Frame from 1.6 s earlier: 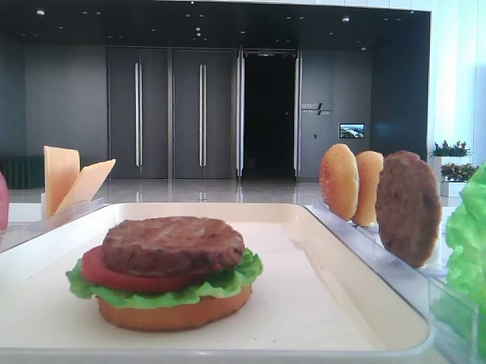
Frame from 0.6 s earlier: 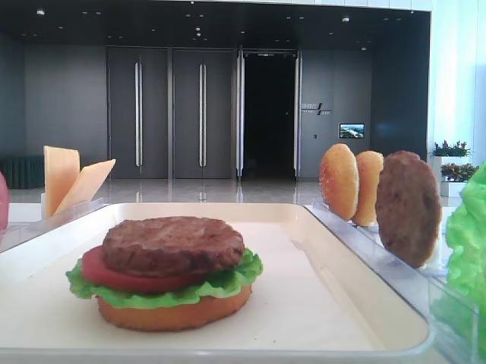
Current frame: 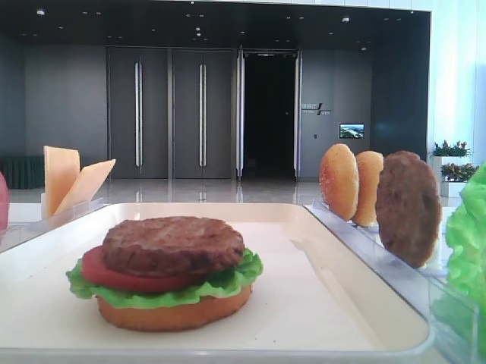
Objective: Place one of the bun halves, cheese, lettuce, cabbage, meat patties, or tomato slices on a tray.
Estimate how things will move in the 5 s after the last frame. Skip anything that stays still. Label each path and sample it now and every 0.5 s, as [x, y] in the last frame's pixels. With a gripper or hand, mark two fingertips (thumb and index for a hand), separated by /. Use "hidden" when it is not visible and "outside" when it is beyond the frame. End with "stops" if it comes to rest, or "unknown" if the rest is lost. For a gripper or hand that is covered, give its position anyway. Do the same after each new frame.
cola bottle: hidden hidden hidden hidden hidden hidden [380, 68] [325, 65] [254, 60] [210, 57] [225, 56]
black robot gripper: outside outside outside outside outside [74, 113]/[114, 108] [75, 121]/[114, 118] [75, 144]/[114, 143] [72, 166]/[111, 167] [69, 180]/[106, 183] [71, 180]/[96, 183]
hand on the left: outside outside outside outside outside outside [394, 58]/[393, 65] [341, 52]/[337, 60] [273, 47]/[268, 56] [229, 47]/[227, 55] [245, 45]/[242, 51]
hand on the right: outside outside outside outside outside outside [393, 36]/[388, 29] [341, 28]/[334, 23] [277, 22]/[269, 17] [237, 20]/[230, 15] [251, 17]/[245, 12]

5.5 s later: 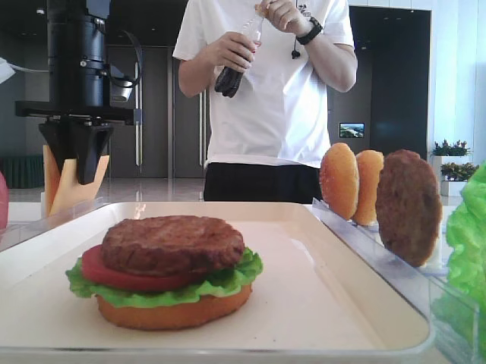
orange cheese slice: [77, 190] [91, 153] [102, 115] [100, 71] [99, 52] hidden hidden hidden hidden hidden hidden
cola bottle: [240, 55] [238, 33] [237, 15] hidden hidden hidden hidden [240, 38] [237, 52] [245, 45] [250, 41]
black robot gripper: [73, 180]/[86, 184] [85, 142]/[95, 145] [96, 103]/[102, 106] [95, 60]/[101, 62] [94, 39]/[100, 42] outside outside outside outside outside outside
hand on the left: [260, 43]/[256, 48] [256, 21]/[253, 25] [254, 2]/[250, 6] outside outside outside outside [262, 21]/[253, 18] [259, 44]/[247, 39] [263, 31]/[256, 27] [267, 22]/[262, 20]
hand on the right: [265, 14]/[259, 8] [298, 38]/[293, 32] [329, 73]/[326, 69] [351, 157]/[354, 162] [350, 156]/[353, 161] [350, 147]/[355, 150] [339, 118]/[344, 119] [280, 3]/[277, 1] [264, 11]/[256, 6] [263, 5]/[256, 2] [263, 2]/[256, 0]

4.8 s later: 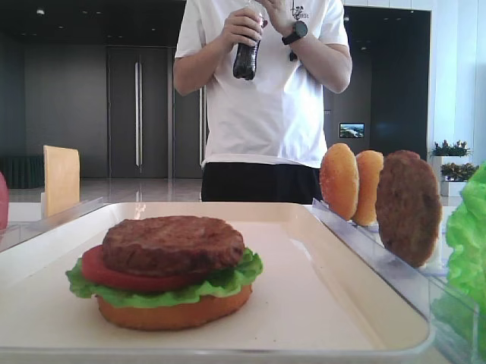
orange cheese slice: hidden [213, 2] [161, 55] [153, 104] [144, 153] [160, 182] [155, 190] [143, 206] [137, 213] [135, 219] [134, 220]
black robot gripper: outside outside [150, 48]/[163, 32] [142, 94]/[153, 79] [134, 141]/[144, 127] [147, 170]/[158, 157] [143, 177]/[155, 163] [111, 202]/[155, 153] [92, 199]/[160, 140] [84, 196]/[153, 142] [85, 193]/[149, 142]

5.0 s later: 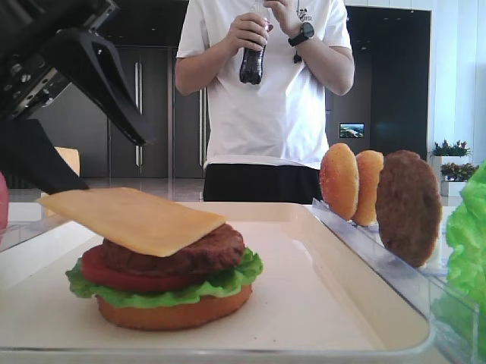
cola bottle: [255, 45] [257, 46] [255, 47] [254, 47] [255, 44] [258, 37] [259, 34] [259, 34] [259, 34] [264, 31] [270, 34]
black robot gripper: [85, 193]/[149, 142] [80, 202]/[144, 148] [72, 194]/[136, 141] [47, 166]/[109, 125] [0, 125]/[41, 99] outside outside outside outside outside outside
hand on the left: [272, 27]/[267, 24] [274, 30]/[270, 27] [273, 31]/[268, 28] [272, 31]/[267, 28] [271, 27]/[269, 25] [274, 17]/[274, 17] [275, 13]/[275, 14] [275, 11]/[275, 13] [275, 9]/[275, 12] [282, 8]/[282, 11] [281, 27]/[281, 31]
hand on the right: [270, 6]/[264, 2] [273, 8]/[266, 3] [271, 9]/[262, 2] [270, 8]/[261, 2] [270, 4]/[261, 0] [270, 3]/[264, 0] [271, 2]/[267, 0] [274, 1]/[269, 0] [277, 0]/[271, 0] [283, 0]/[278, 0] [288, 2]/[282, 0]

